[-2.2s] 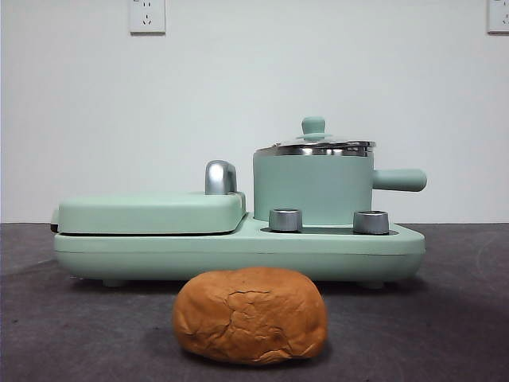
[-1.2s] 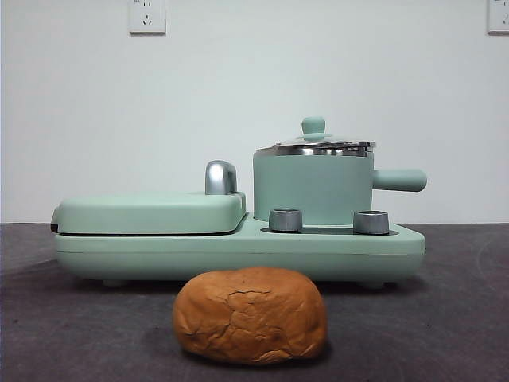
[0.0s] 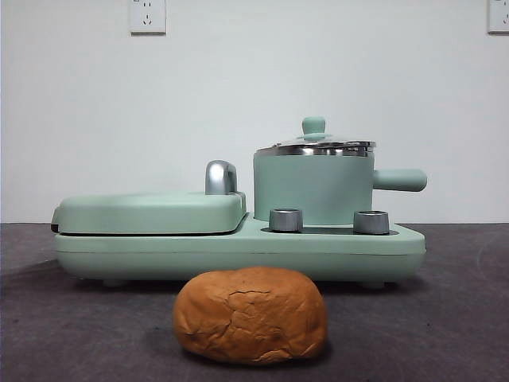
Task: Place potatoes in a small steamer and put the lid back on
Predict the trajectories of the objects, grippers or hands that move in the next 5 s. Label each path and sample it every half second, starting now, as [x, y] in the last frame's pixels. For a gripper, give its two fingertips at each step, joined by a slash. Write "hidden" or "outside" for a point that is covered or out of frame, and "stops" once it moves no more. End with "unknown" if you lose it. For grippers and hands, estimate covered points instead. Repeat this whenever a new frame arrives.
glass lid with green knob: [316, 141] [316, 141] [316, 141] [316, 141] [316, 141] [316, 141] [316, 141] [316, 141] [316, 141] [313, 126] [301, 67]
left gripper: outside [195, 26]/[230, 2] [257, 51]/[291, 31] [287, 83]/[321, 69] [304, 115]/[338, 108] [302, 133]/[339, 128] [312, 130]/[334, 128] [317, 130]/[332, 129] [317, 131]/[332, 130] [314, 114]/[330, 113] [303, 50]/[319, 47]

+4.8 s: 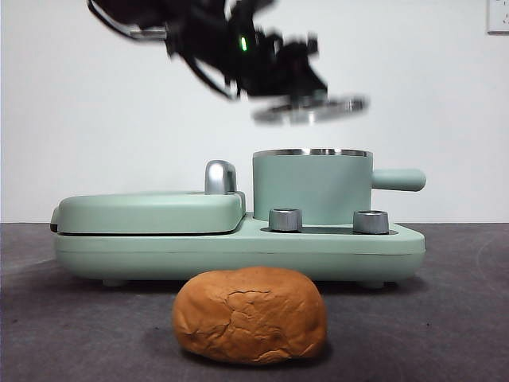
glass lid with green knob: [310, 107] [282, 27] [221, 0] [146, 1] [116, 1] [114, 1] [114, 1] hidden hidden hidden hidden
brown potato: [250, 316] [250, 316] [250, 316] [250, 316] [250, 316] [250, 316] [250, 316] [251, 318] [273, 281] [345, 105] [346, 34]
left gripper: [312, 93]/[327, 91] [297, 14]/[312, 10] outside outside outside outside outside outside outside outside outside
right gripper: outside outside outside outside [368, 52]/[386, 68] [257, 151]/[283, 155] [231, 281]/[260, 266] [238, 336]/[264, 314] [273, 290]/[292, 273] [340, 104]/[362, 97] [338, 29]/[364, 28]

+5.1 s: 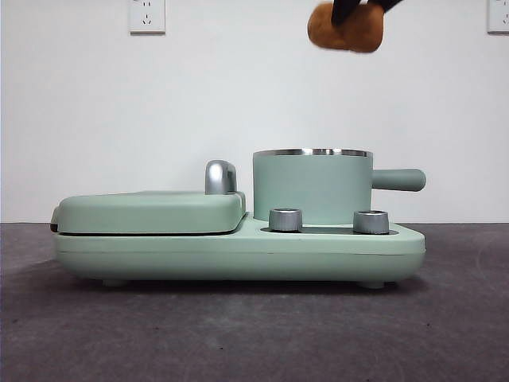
glass lid with green knob: hidden hidden hidden hidden hidden [140, 2] [163, 4] [220, 25] [272, 61] [297, 103] [305, 123]
brown potato: [345, 27] [318, 92] [307, 149] hidden hidden hidden hidden hidden hidden hidden hidden
left gripper: outside outside outside outside outside outside outside [231, 5]/[251, 2] [272, 42]/[290, 38] [299, 89]/[315, 85] [308, 110]/[323, 106]
right gripper: [336, 22]/[363, 22] [309, 87]/[338, 86] [297, 154]/[322, 149] [297, 173]/[322, 168] [295, 176]/[327, 171] outside outside outside outside outside outside

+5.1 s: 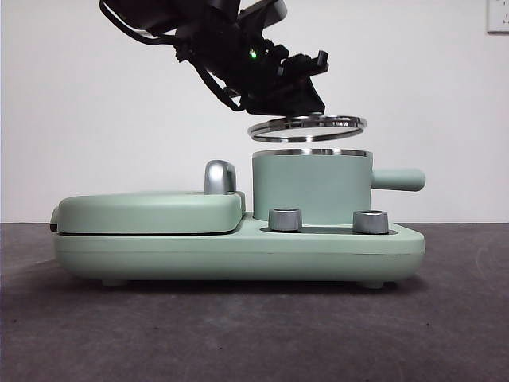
glass lid with green knob: [306, 126] [313, 135] [312, 138] stops
left gripper: [309, 113]/[324, 109] [316, 123]/[332, 120] [315, 130]/[330, 127] [314, 133]/[331, 131] [308, 132]/[333, 131] [288, 101]/[323, 93] outside outside outside outside outside

